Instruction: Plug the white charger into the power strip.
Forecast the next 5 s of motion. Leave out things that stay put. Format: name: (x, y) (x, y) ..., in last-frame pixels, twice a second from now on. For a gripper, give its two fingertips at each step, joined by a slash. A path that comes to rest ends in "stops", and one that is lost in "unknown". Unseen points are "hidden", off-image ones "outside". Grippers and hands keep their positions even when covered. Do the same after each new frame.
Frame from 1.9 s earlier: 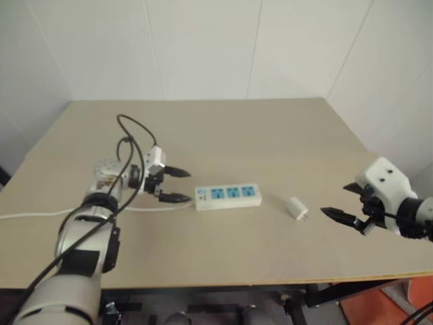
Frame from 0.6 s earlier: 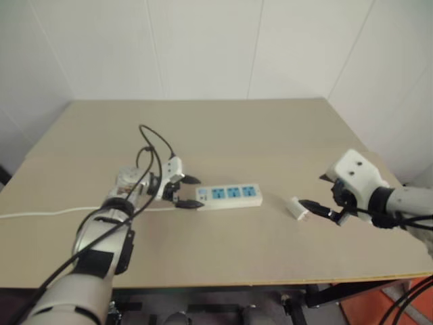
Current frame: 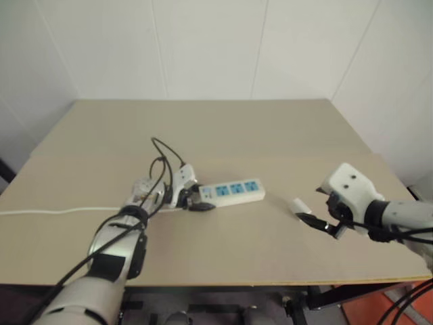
white power strip with blue sockets: (232, 193) (230, 187) (226, 192) (223, 197) (223, 198) (223, 198) (223, 198) (225, 204) (227, 219) (229, 222) (230, 222)
left gripper: (209, 187)/(216, 207) (209, 184)/(216, 203) (203, 185)/(212, 204) (194, 182)/(206, 202) (197, 190)/(210, 211) (198, 191)/(211, 212) (199, 192)/(212, 213) (200, 199)/(210, 219) (200, 208)/(205, 232) (202, 210)/(206, 234) (203, 210)/(207, 235)
right gripper: (315, 190)/(295, 214) (311, 194)/(291, 217) (306, 198)/(286, 220) (303, 201)/(285, 222) (303, 201)/(284, 223) (304, 200)/(285, 222) (304, 201)/(285, 222) (308, 190)/(289, 212) (288, 189)/(277, 200) (285, 192)/(278, 201) (288, 197)/(282, 206)

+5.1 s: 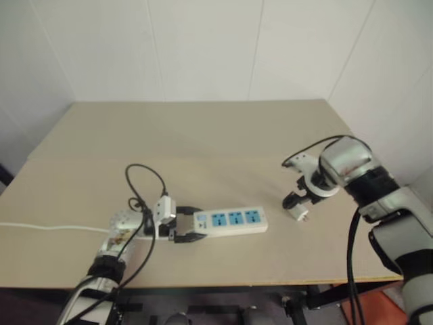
white power strip with blue sockets: (231, 222) (230, 222) (230, 222) (229, 222) (226, 223) (224, 224) (222, 226) stops
white charger: (298, 209) (296, 202) (294, 195) (264, 186) (227, 191) (213, 201) (208, 209) (209, 212) (212, 214) stops
left gripper: (204, 211)/(208, 235) (203, 210)/(207, 235) (203, 209)/(207, 234) (202, 209)/(206, 234) (199, 210)/(202, 235) (196, 211)/(200, 236) (196, 213)/(198, 238) (196, 213)/(198, 238) stops
right gripper: (288, 198)/(283, 207) (285, 192)/(280, 200) (283, 186)/(278, 193) (255, 176)/(248, 184) (222, 179)/(218, 190) (209, 189)/(206, 200) (204, 198)/(201, 209) (204, 201)/(202, 213) (206, 204)/(205, 215) (206, 206)/(205, 218) (207, 206)/(207, 221)

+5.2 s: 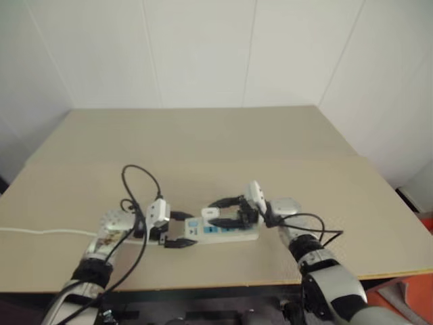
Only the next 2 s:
left gripper: (195, 217)/(198, 242) (195, 210)/(198, 236) (168, 207)/(166, 237) (153, 206)/(148, 236) (158, 201)/(153, 230)
right gripper: (208, 207)/(207, 221) (219, 202)/(220, 230) (266, 197)/(268, 226) (295, 194)/(297, 224) (299, 196)/(300, 226)

